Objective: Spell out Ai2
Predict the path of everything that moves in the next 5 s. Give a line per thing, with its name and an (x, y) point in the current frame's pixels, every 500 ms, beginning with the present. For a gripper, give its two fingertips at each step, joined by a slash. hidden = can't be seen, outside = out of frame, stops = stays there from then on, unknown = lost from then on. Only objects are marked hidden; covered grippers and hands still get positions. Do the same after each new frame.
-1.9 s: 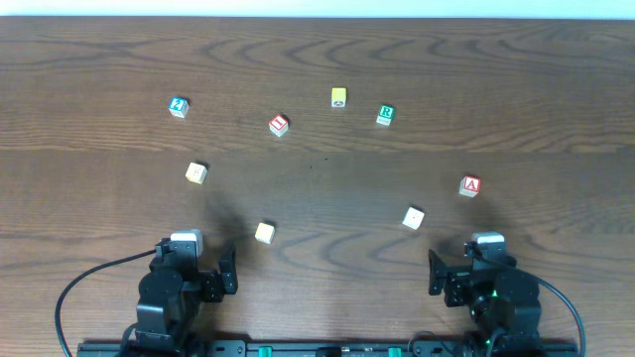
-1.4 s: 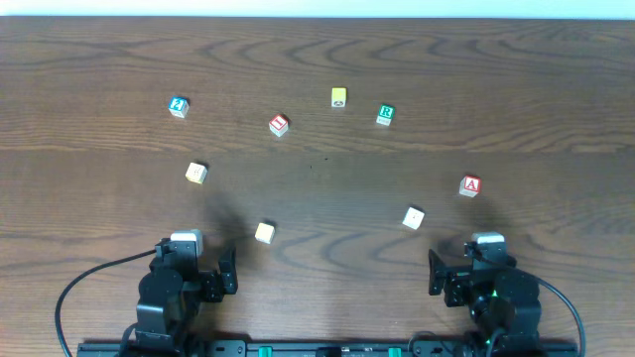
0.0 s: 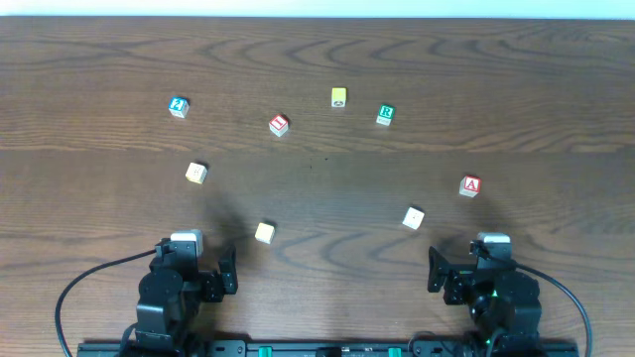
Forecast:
robot's left gripper: (186, 247)/(232, 248) (185, 223)/(231, 224) (201, 189)/(244, 182) (269, 111)/(313, 108) (287, 103)/(328, 94) (260, 125)/(298, 103) (267, 140)/(301, 116) (269, 136)/(292, 114) (272, 132)/(287, 117) (276, 131)/(283, 123) (294, 137)/(304, 134)
robot's right gripper: (432, 250)/(480, 249) (433, 244)/(481, 243) (436, 231)/(485, 230) stops

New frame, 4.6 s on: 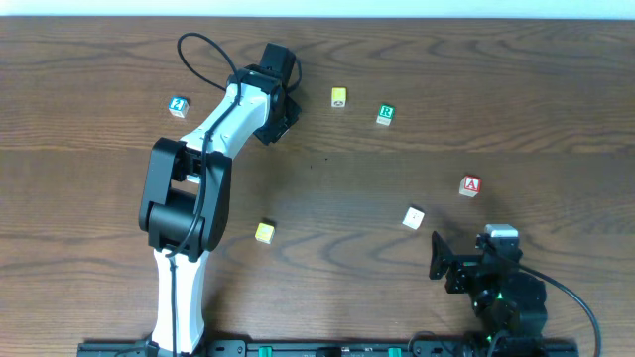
red letter I block: (280, 126) hidden hidden hidden hidden hidden hidden hidden (327, 153) stops
robot's left gripper: (276, 132)/(283, 124) (305, 139)/(316, 136) (322, 150)/(333, 150) (323, 153)/(334, 153) (322, 155)/(336, 155) (315, 157)/(342, 158) (320, 158)/(336, 158) (313, 160)/(341, 160) (288, 100)/(332, 99) (170, 80)/(217, 68) (157, 105)/(201, 105)
robot's right gripper: (435, 235)/(484, 234) (436, 234)/(485, 234) (448, 228)/(498, 232) (448, 227)/(499, 231) (449, 224)/(501, 228) (449, 224)/(501, 228) (449, 224)/(500, 228) (449, 224)/(500, 228) (449, 224)/(500, 228) (444, 222)/(486, 231) (443, 222)/(485, 232)

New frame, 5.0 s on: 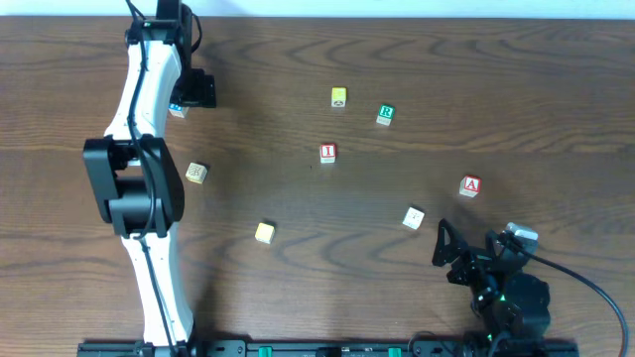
blue number 2 block: (179, 107) (179, 107) (179, 107) (179, 107) (179, 107) (181, 107) (195, 87) hidden (361, 137) (358, 144) (354, 152)
robot's left gripper: (157, 105)/(201, 105) (156, 107)/(196, 117) (157, 104)/(192, 111) (166, 108)/(193, 114) (172, 109)/(189, 112) (176, 110)/(187, 111) (231, 75)/(242, 74) (349, 111)/(361, 112) (351, 136)/(363, 135) (348, 155)/(359, 154) (348, 156)/(359, 156)
robot's right gripper: (443, 222)/(485, 232) (443, 222)/(485, 232) (444, 222)/(485, 232) (444, 222)/(485, 232) (444, 222)/(485, 232) (444, 221)/(485, 232) (463, 211)/(506, 226) (486, 207)/(529, 229) (483, 213)/(527, 236) stops

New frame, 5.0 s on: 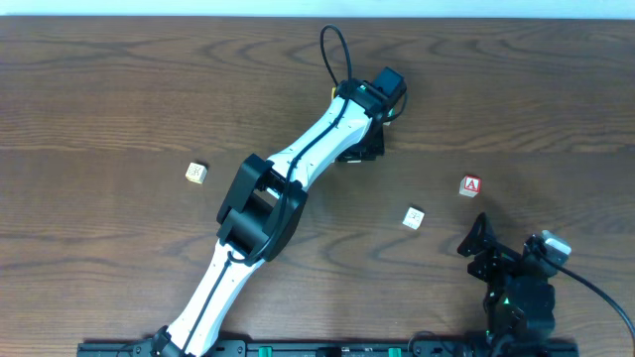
robot's left gripper: (348, 156)/(359, 156) (345, 158)/(356, 158) (342, 153)/(354, 153) (341, 153)/(355, 154) (341, 153)/(356, 153) (337, 141)/(355, 140) (338, 91)/(358, 91) (247, 34)/(271, 27) (237, 44)/(263, 36) stops
robot's right gripper: (482, 215)/(526, 238) (482, 215)/(526, 238) (482, 215)/(526, 238) (482, 215)/(526, 239) (482, 215)/(526, 239) (481, 217)/(525, 240) (478, 212)/(522, 235) (445, 183)/(489, 205) (445, 199)/(490, 213) (458, 186)/(495, 195) (454, 185)/(483, 191)

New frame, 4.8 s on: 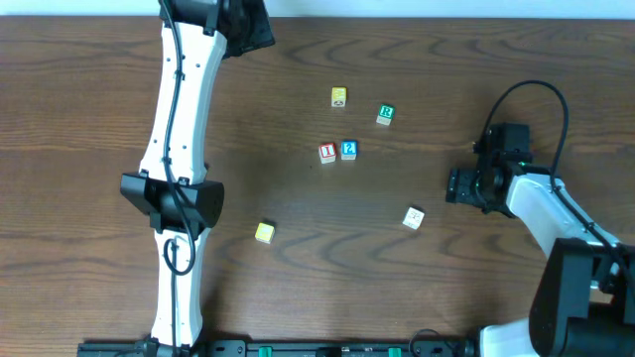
robot's left gripper: (236, 44)/(263, 37) (236, 43)/(263, 36) (236, 43)/(263, 36) (204, 40)/(230, 32) (122, 43)/(152, 28) stops
robot's right gripper: (452, 189)/(486, 195) (459, 188)/(476, 191) (462, 187)/(475, 189) (456, 147)/(468, 149) (308, 123)/(320, 122) (299, 156)/(310, 154) (303, 156)/(314, 153) (305, 154)/(315, 151) (305, 151)/(316, 148) (304, 154)/(314, 152) (304, 155)/(314, 154)

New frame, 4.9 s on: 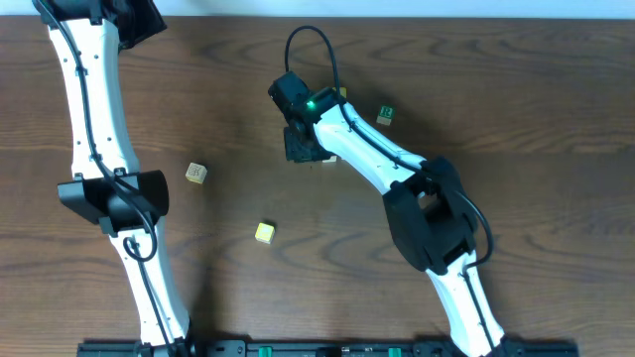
robot's left gripper: (121, 41)/(152, 25) (121, 40)/(152, 25) (121, 40)/(152, 25) (121, 40)/(152, 25) (122, 40)/(152, 25) (225, 70)/(226, 70) (281, 132)/(282, 132) (287, 130)/(287, 130) (297, 152)/(297, 151) stops
robot's right gripper: (304, 155)/(314, 154) (301, 156)/(312, 155) (301, 155)/(314, 154) (298, 154)/(316, 153) (289, 129)/(307, 128) (373, 89)/(373, 89) (390, 135)/(390, 135) (372, 139)/(372, 139) (368, 145)/(368, 145) (368, 151)/(368, 151) (364, 152)/(364, 152)

